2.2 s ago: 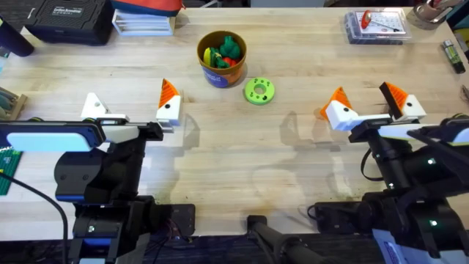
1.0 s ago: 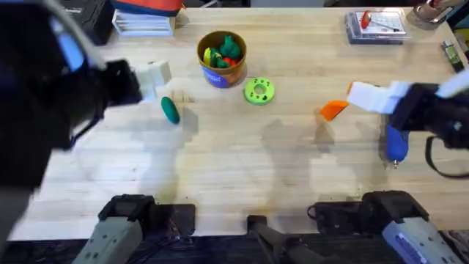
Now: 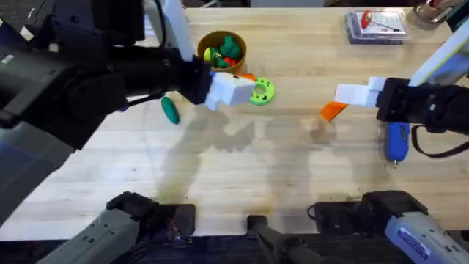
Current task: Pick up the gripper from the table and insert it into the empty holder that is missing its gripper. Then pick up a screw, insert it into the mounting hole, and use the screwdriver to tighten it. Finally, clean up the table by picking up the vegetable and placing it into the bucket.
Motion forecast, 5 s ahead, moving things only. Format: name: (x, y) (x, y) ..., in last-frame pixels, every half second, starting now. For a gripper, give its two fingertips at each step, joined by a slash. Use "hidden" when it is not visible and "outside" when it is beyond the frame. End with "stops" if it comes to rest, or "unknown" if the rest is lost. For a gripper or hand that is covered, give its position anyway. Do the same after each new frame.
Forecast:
left gripper: (209, 48)/(256, 76) (213, 45)/(263, 76) (184, 37)/(256, 88) (157, 63)/(231, 96) (152, 80)/(223, 105) (162, 89)/(226, 114) (171, 91)/(233, 119) (173, 92)/(234, 121) (185, 98)/(241, 133) (193, 103)/(245, 143) (196, 105)/(247, 147)
right gripper: (337, 94)/(348, 94) (337, 95)/(348, 95) (334, 117)/(344, 114) (334, 128)/(344, 124) (334, 132)/(344, 128) (334, 132)/(344, 128) (334, 132)/(344, 128) (334, 132)/(344, 128) (334, 129)/(344, 124) (333, 113)/(343, 109) (329, 110)/(341, 103)

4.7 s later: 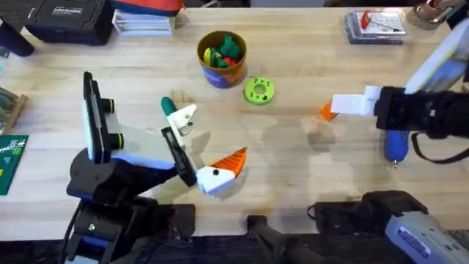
orange gripper finger piece: (334, 110) hidden hidden (333, 110) (330, 104) (304, 89) (264, 100) (224, 116) (213, 117) (209, 115) (205, 115)
right gripper: (332, 107)/(342, 103) (328, 112)/(340, 103) (323, 117)/(337, 103) (328, 115)/(336, 106) (330, 105)/(334, 102) (306, 88)/(310, 91) (270, 94)/(276, 102) (234, 107)/(240, 118) (223, 107)/(230, 119) (220, 105)/(227, 118) (216, 103)/(223, 116)

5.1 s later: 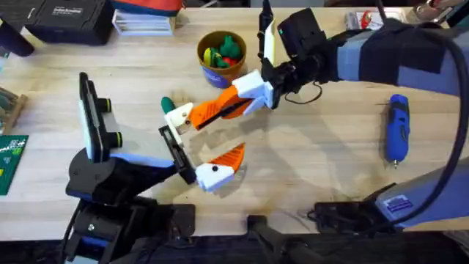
orange gripper finger piece: (204, 114) (196, 112) (195, 111) (196, 110) (194, 112) (188, 115) (189, 116) (195, 117) (202, 118) (207, 121) (207, 121)
left gripper: (192, 103)/(245, 142) (185, 100)/(240, 134) (185, 100)/(240, 133) (187, 101)/(242, 135) (187, 101)/(242, 135) (186, 101)/(241, 134) (194, 102)/(242, 136) (216, 105)/(244, 141) (223, 104)/(247, 149) (228, 109)/(250, 156) (228, 109)/(250, 156)
right gripper: (215, 103)/(221, 116) (206, 101)/(213, 116) (204, 100)/(211, 114) (202, 99)/(210, 113) (199, 99)/(207, 113) (193, 102)/(202, 116) (192, 103)/(202, 117) (192, 105)/(205, 120) (198, 107)/(215, 122) (207, 105)/(223, 122) (207, 109)/(219, 119)

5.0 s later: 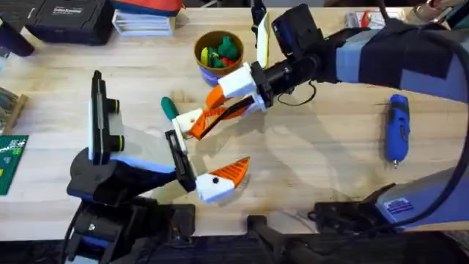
orange gripper finger piece: (207, 121) (206, 122) (205, 122) (203, 122) (200, 121) (196, 119) (195, 115) (190, 110) (183, 109) stops
left gripper: (228, 109)/(250, 156) (226, 109)/(250, 156) (224, 110)/(250, 156) (223, 111)/(249, 154) (219, 110)/(247, 149) (214, 107)/(245, 144) (213, 103)/(244, 141) (207, 97)/(241, 133) (200, 96)/(236, 125) (201, 98)/(236, 124) (204, 99)/(237, 126)
right gripper: (207, 109)/(219, 119) (208, 112)/(218, 119) (209, 112)/(218, 121) (208, 112)/(217, 123) (205, 110)/(214, 121) (202, 108)/(210, 118) (201, 104)/(209, 114) (196, 98)/(205, 108) (188, 98)/(196, 109) stops

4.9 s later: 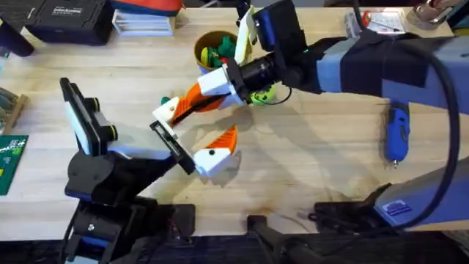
orange gripper finger piece: (182, 110) (188, 114) (191, 114) (194, 115) stops
left gripper: (202, 98)/(237, 125) (210, 101)/(240, 131) (213, 103)/(242, 133) (215, 105)/(243, 137) (218, 108)/(244, 140) stops
right gripper: (185, 100)/(194, 111) (185, 101)/(198, 114) (184, 102)/(201, 115) (208, 90)/(234, 99) (233, 78)/(268, 83) (254, 99)/(270, 86) (257, 103)/(270, 90) (259, 103)/(268, 93) (261, 102)/(267, 97) (262, 102)/(266, 98) (260, 93)/(264, 92)

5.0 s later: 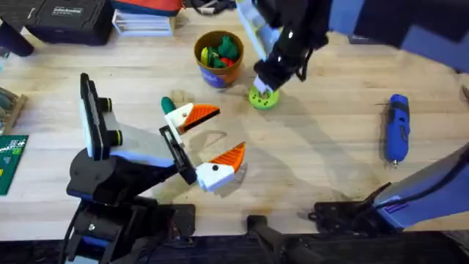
small black screw: (262, 94) (256, 69) (216, 93) hidden (189, 117) hidden hidden hidden hidden hidden (189, 114)
left gripper: (220, 109)/(245, 142) (220, 109)/(245, 142) (220, 109)/(245, 142) (222, 111)/(247, 145) (224, 114)/(248, 150) stops
right gripper: (260, 93)/(264, 92) (254, 66)/(259, 67) (213, 90)/(219, 91) (189, 109)/(194, 110) (187, 114)/(192, 116) (186, 115)/(192, 116) (186, 115)/(191, 117) (185, 115)/(190, 117) (186, 115)/(191, 117) (183, 128)/(195, 111) (195, 102)/(218, 87)

